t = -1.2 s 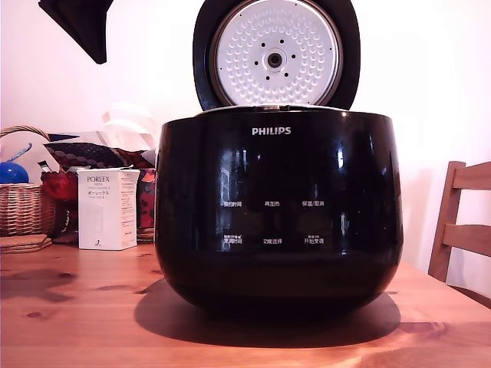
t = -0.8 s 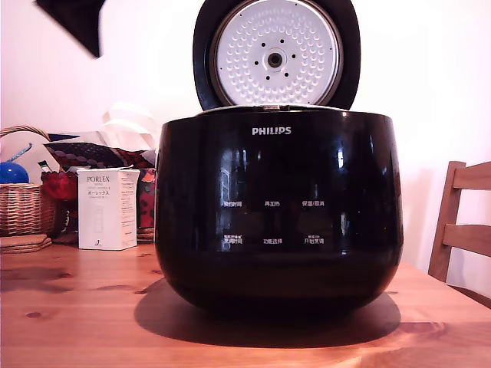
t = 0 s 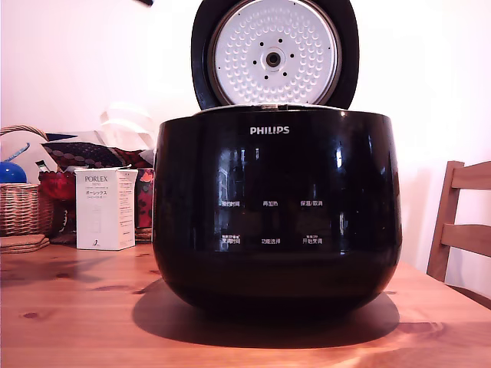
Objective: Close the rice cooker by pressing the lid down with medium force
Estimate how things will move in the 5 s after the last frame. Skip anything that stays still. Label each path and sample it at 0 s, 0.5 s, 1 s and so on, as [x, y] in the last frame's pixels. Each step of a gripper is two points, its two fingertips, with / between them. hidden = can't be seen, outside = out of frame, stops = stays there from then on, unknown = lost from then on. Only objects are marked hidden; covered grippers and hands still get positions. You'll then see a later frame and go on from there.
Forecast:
black rice cooker lid: [275, 52] [275, 52] [275, 52] [275, 52] [275, 52] [274, 51] [274, 51] [274, 53] [275, 54] [276, 63] [278, 75]
black robot gripper: [148, 6]/[153, 3] outside outside outside outside [229, 21]/[234, 18] [231, 25]/[235, 23] [233, 32]/[238, 30] [235, 39]/[240, 37] [243, 56]/[248, 53] [248, 67]/[252, 65]

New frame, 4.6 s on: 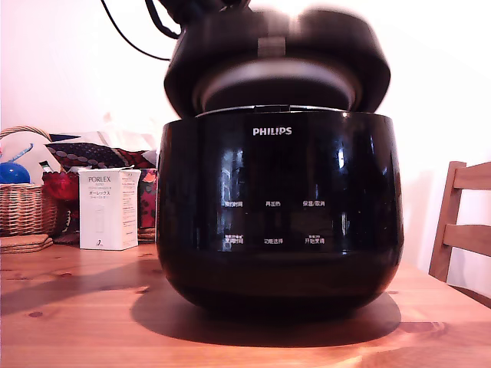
black rice cooker lid: [277, 67] [278, 77] [278, 83] [278, 85] [278, 86] [278, 87] [278, 87] [278, 88] stops
black robot gripper: [245, 61]/[250, 59] [248, 69]/[253, 66] [244, 74]/[249, 72] [233, 75]/[238, 73] [226, 75]/[230, 73] [227, 75]/[232, 72] [227, 75]/[232, 73] [228, 76]/[232, 73] [234, 77]/[239, 75] [245, 78]/[249, 76] [224, 81]/[228, 79]

